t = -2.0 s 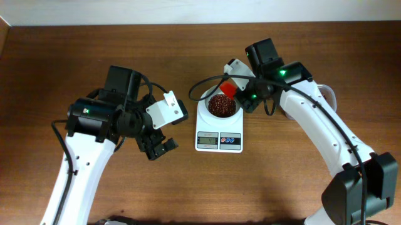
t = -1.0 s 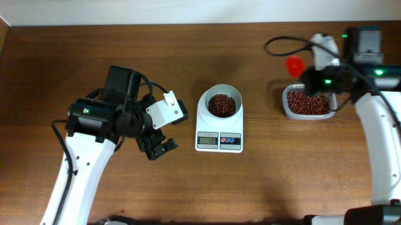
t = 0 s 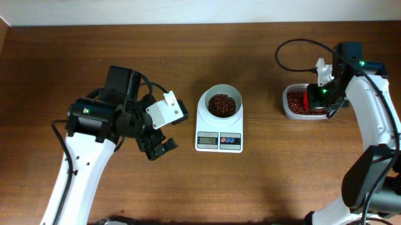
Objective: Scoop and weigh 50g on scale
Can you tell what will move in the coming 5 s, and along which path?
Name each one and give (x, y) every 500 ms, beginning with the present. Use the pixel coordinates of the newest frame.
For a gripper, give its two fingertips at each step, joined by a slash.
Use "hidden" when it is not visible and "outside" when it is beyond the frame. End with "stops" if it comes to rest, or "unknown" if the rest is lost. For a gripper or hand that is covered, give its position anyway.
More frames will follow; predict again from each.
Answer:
red measuring scoop: (313, 101) (304, 103) (310, 102) (313, 100) (307, 98) (270, 94) (243, 93) (236, 92) stops
robot's right gripper: (312, 105)/(312, 105) (301, 107)/(301, 107) (305, 104)/(305, 104) (319, 103)/(319, 103) (312, 98)/(312, 98) (270, 92)/(270, 92) (244, 95)/(244, 95) (239, 95)/(239, 95) (242, 93)/(242, 93) (242, 93)/(242, 93) (237, 95)/(238, 94)

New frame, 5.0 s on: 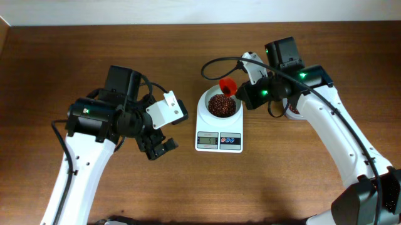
red measuring scoop: (237, 91) (232, 90) (269, 85) (316, 86) (329, 91) (319, 89) (313, 85) (308, 81) (316, 91) (319, 124) (293, 147)
robot's right gripper: (237, 95)/(238, 94) (232, 94)/(232, 94) (265, 82)/(265, 82) (316, 93)/(316, 93) (332, 98)/(332, 98) (318, 94)/(318, 94) (313, 94)/(314, 94) (309, 97)/(309, 97) (320, 82)/(321, 82) (321, 134)/(321, 134) (290, 149)/(290, 149)

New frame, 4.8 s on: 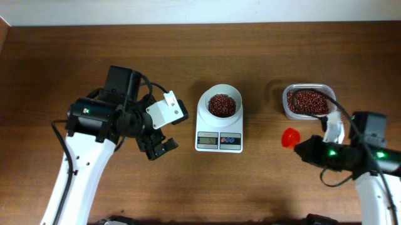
red measuring scoop: (298, 144) (286, 151) (277, 154) (279, 162) (279, 166) stops
robot's right gripper: (296, 148)/(296, 148) (285, 154)/(285, 155) (275, 157)/(292, 172) (295, 161)/(314, 184) (287, 123)/(305, 139) (279, 125)/(294, 139) (277, 134)/(296, 148) (289, 150)/(319, 156) (298, 138)/(329, 141) (303, 134)/(337, 136) (305, 133)/(339, 136)

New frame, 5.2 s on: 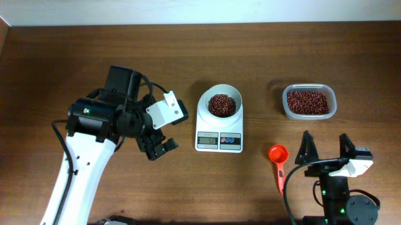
robot's left gripper: (163, 115)/(177, 147) (163, 115)/(177, 147) (163, 115)/(177, 147) (163, 115)/(177, 147) (163, 115)/(177, 147) (163, 115)/(177, 147) (163, 115)/(177, 147) (163, 115)/(177, 147) (148, 124)/(167, 164) (132, 139)/(157, 178) (131, 142)/(156, 182)
robot's right gripper: (307, 131)/(341, 134) (297, 130)/(330, 131) (293, 134)/(325, 135) stops

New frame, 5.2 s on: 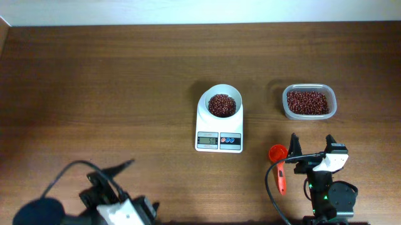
robot's left gripper: (135, 160)/(158, 201) (149, 158)/(175, 192) (145, 155)/(175, 185) (138, 148)/(171, 173) (125, 131)/(161, 146) (107, 130)/(144, 133) (110, 136)/(144, 138) stops

